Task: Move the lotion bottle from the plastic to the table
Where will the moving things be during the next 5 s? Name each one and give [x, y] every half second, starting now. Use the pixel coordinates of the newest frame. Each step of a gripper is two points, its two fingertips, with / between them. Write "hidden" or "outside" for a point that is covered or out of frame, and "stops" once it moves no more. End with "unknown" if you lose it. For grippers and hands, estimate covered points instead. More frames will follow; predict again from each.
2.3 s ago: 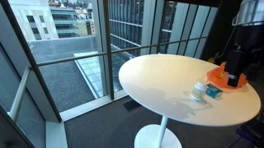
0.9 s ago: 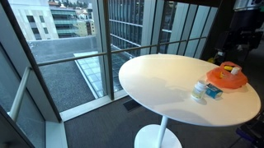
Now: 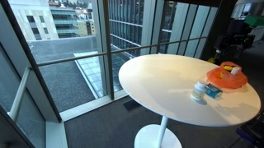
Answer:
white lotion bottle: [232, 76] [232, 76] [232, 76] [232, 76] [232, 76] [232, 76] [232, 76] [232, 76] [232, 76] [230, 75] [227, 73]
gripper: [237, 58]/[219, 58] [238, 56]/[222, 58] [238, 56]/[222, 57] [240, 57]/[224, 58] [239, 63]/[223, 64] [239, 65]/[223, 66] [241, 66]/[225, 67] [242, 67]/[226, 68] [241, 70]/[224, 70] [235, 72]/[226, 72] [232, 72]/[226, 72]

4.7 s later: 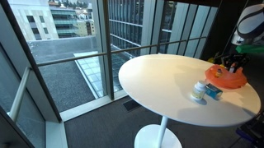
white lotion bottle: [229, 75] [226, 72] [223, 67] [218, 60] [212, 56] [206, 60] [200, 65] [196, 71] [192, 77] [190, 79] [189, 79]
gripper: [233, 72]/[227, 72] [231, 71]/[225, 71] [228, 64]/[222, 64] [224, 57]/[219, 57] [219, 51]/[213, 51] [211, 51]/[206, 51] [205, 61]/[200, 61] [200, 68]/[196, 68] [197, 72]/[192, 73] [194, 74]/[190, 75] [195, 73]/[189, 75]

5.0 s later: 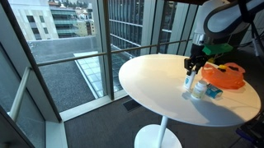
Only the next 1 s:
gripper: [195, 73]/[189, 75] [200, 69]/[188, 71] [214, 63]/[201, 67]

